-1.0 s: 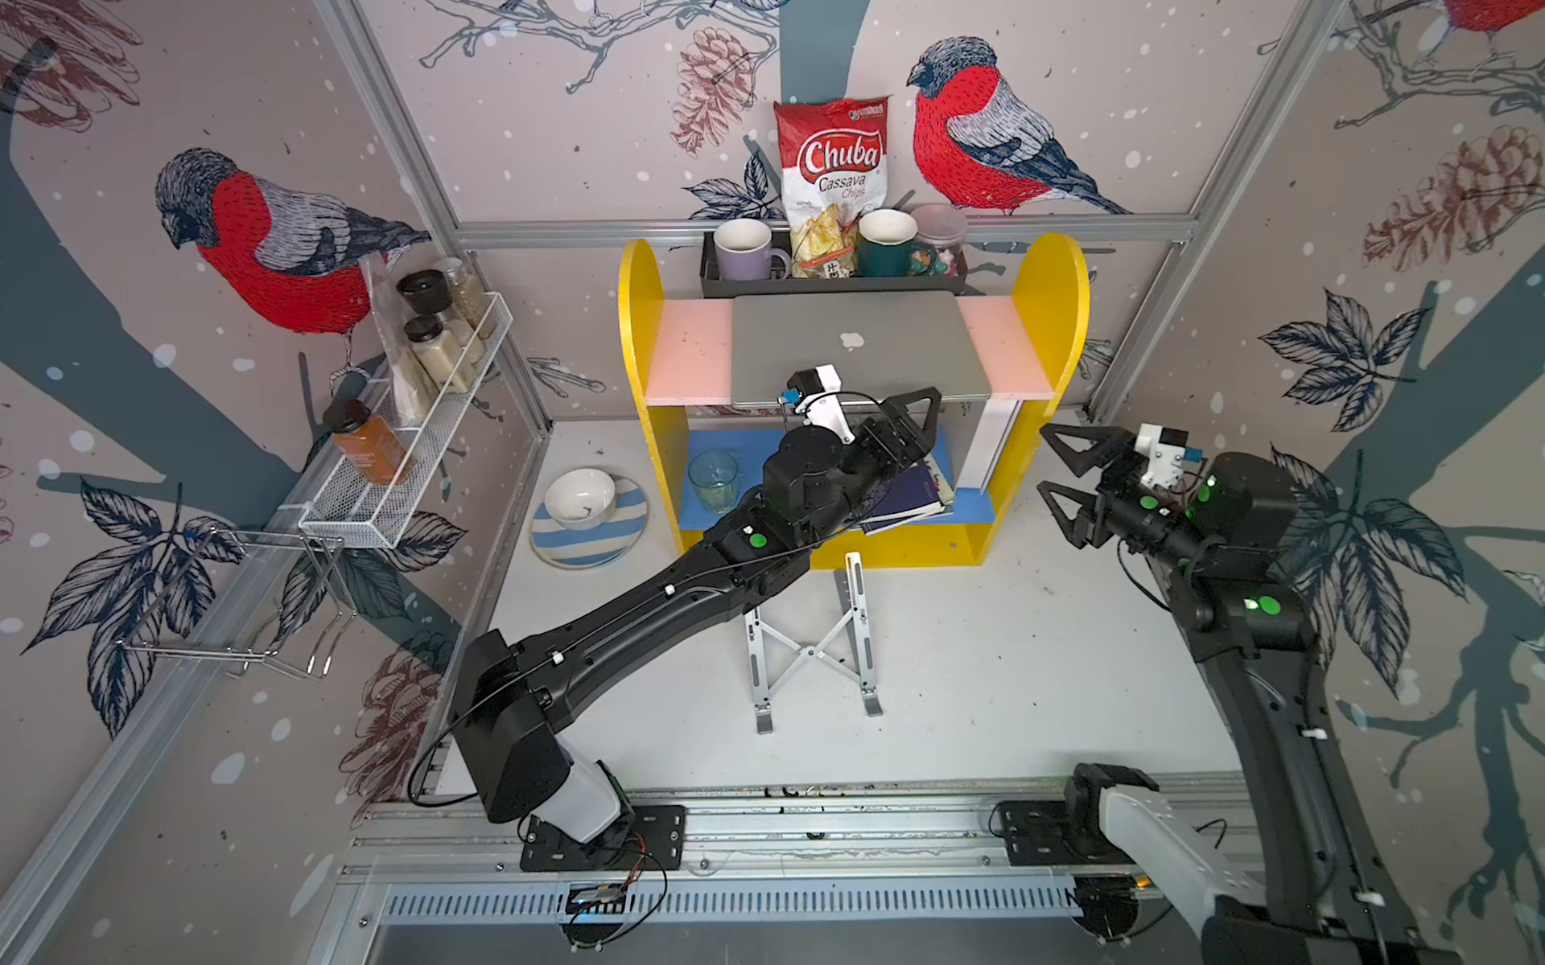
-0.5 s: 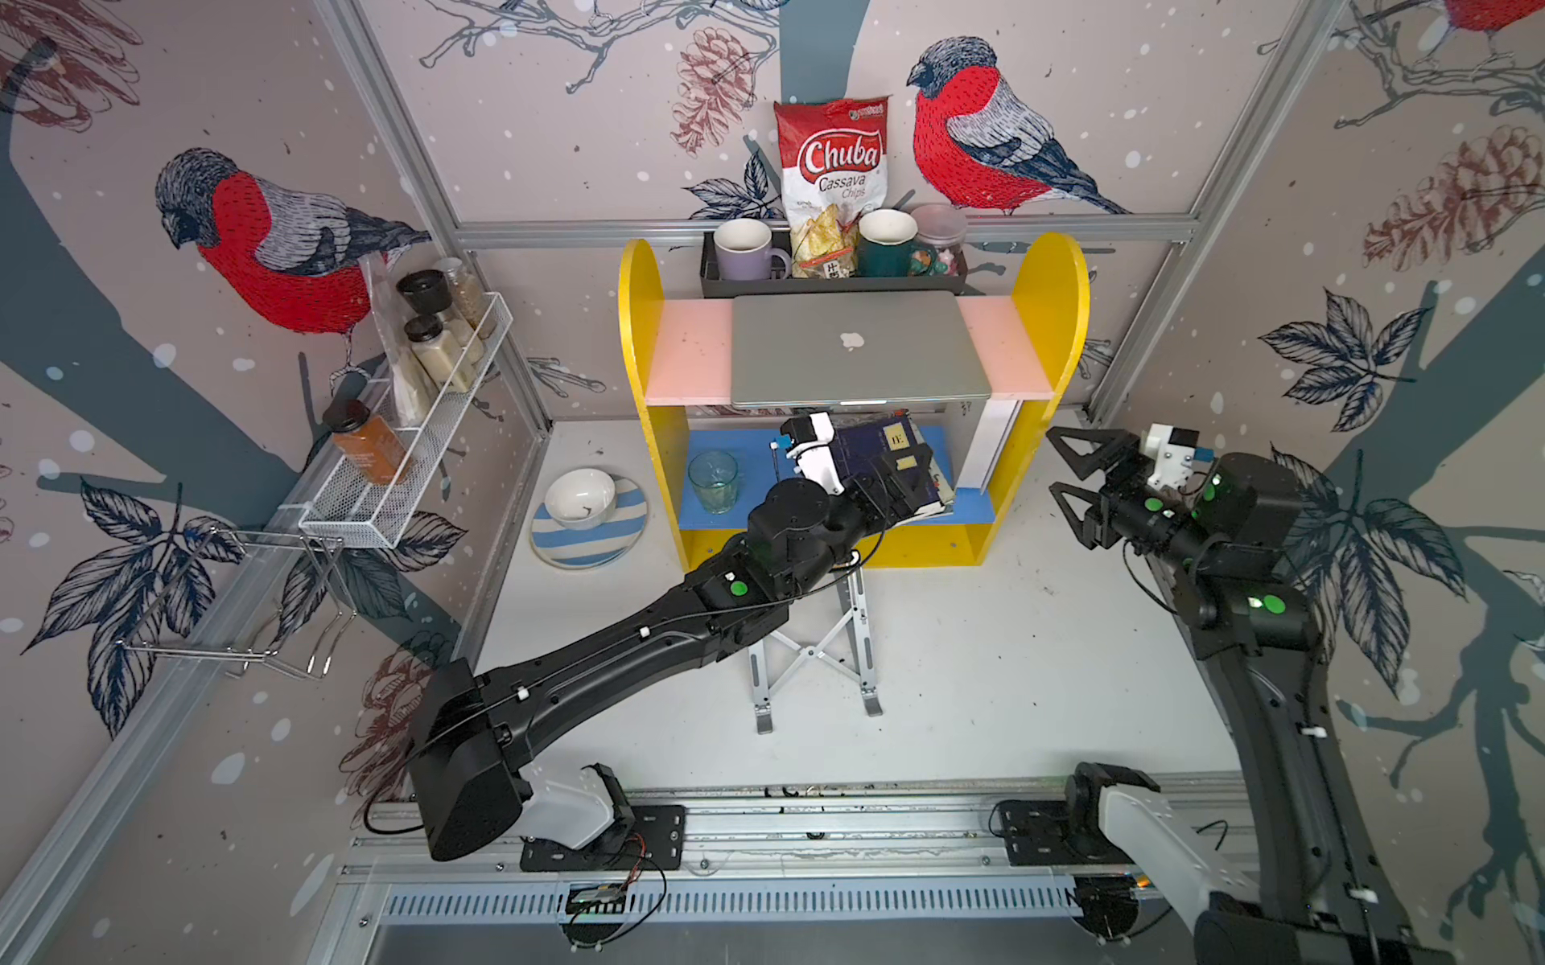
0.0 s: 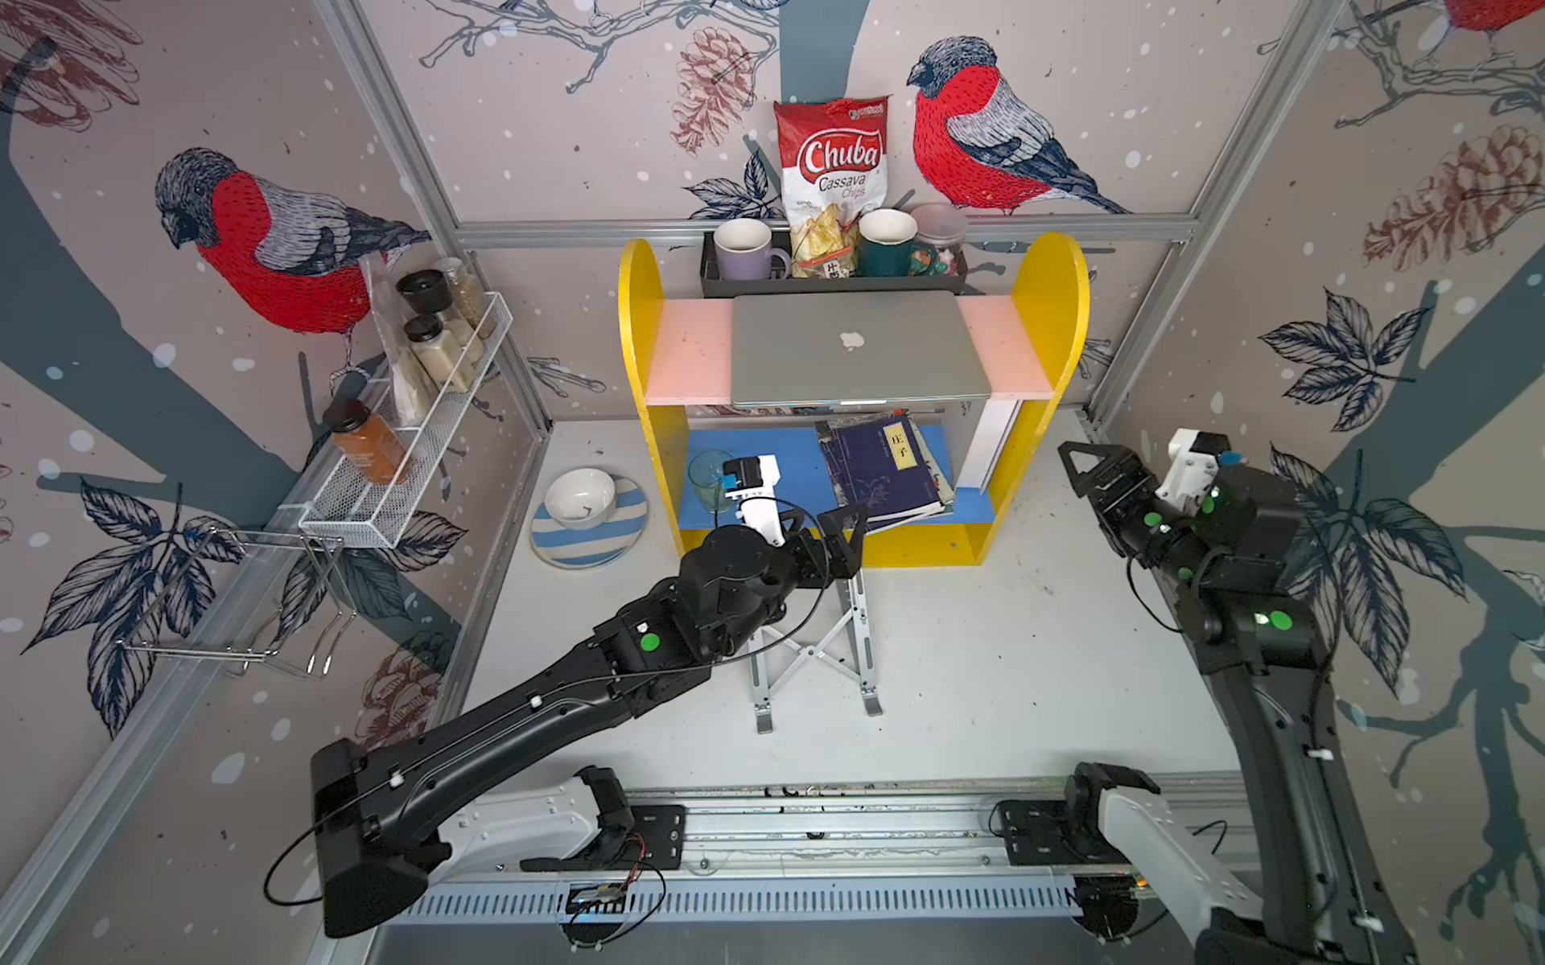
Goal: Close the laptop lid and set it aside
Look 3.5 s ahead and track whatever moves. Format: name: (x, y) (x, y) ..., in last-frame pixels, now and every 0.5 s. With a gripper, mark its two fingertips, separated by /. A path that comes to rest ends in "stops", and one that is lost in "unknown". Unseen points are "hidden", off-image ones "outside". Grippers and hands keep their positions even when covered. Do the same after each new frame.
robot's left gripper: (802, 514)/(862, 508) (549, 571)/(623, 544) (554, 593)/(617, 574) (590, 579)/(647, 571) (584, 549)/(641, 538) stops
robot's right gripper: (1061, 448)/(1089, 492) (1072, 489)/(1125, 529) (1027, 534)/(1091, 552) (1029, 556)/(1090, 574) (1027, 536)/(1088, 554) stops

